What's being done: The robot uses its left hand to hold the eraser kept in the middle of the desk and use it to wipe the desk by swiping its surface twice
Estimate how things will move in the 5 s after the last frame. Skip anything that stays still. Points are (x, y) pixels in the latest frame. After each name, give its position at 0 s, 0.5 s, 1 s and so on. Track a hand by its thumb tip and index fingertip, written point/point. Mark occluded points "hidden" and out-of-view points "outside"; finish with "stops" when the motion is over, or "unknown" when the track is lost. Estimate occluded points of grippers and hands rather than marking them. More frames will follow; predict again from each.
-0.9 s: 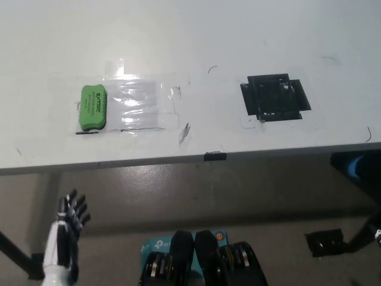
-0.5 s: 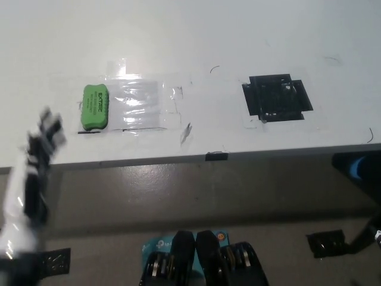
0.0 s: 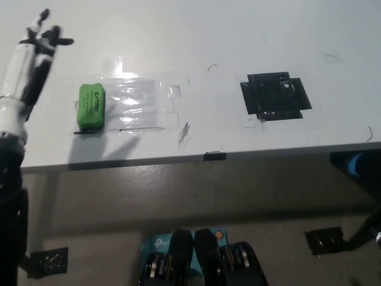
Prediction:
green eraser: (93, 107) (93, 107) (84, 101) (73, 99) (83, 102) (88, 104) (117, 100) (161, 98) (222, 105) (255, 107) (259, 107)
left robot hand: (57, 27)/(47, 10) (115, 97)/(90, 76) (132, 133)/(102, 100) (125, 139)/(92, 106) (134, 130)/(97, 105) (136, 136)/(102, 108) (165, 141)/(133, 107) (209, 141)/(177, 105) (270, 150)/(237, 112) (301, 158)/(270, 119) (303, 160)/(274, 119)
right robot hand: outside outside outside outside outside outside (366, 223)/(380, 229) (361, 219)/(380, 225) (353, 212)/(380, 219) (358, 207)/(380, 214) (364, 206)/(380, 214)

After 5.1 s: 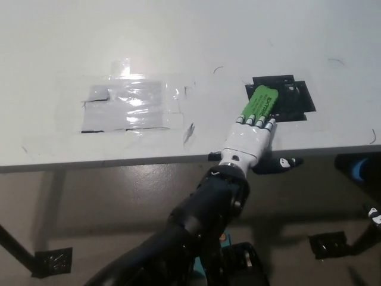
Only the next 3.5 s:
green eraser: (258, 107) (189, 94) (126, 90) (81, 101) (75, 105) (81, 110) (77, 111) (77, 111)
left robot hand: (302, 160)/(274, 119) (231, 130)/(200, 99) (168, 112)/(135, 94) (114, 116)/(84, 102) (108, 122)/(78, 106) (114, 130)/(82, 108) (93, 47)/(45, 0) (105, 157)/(61, 112)

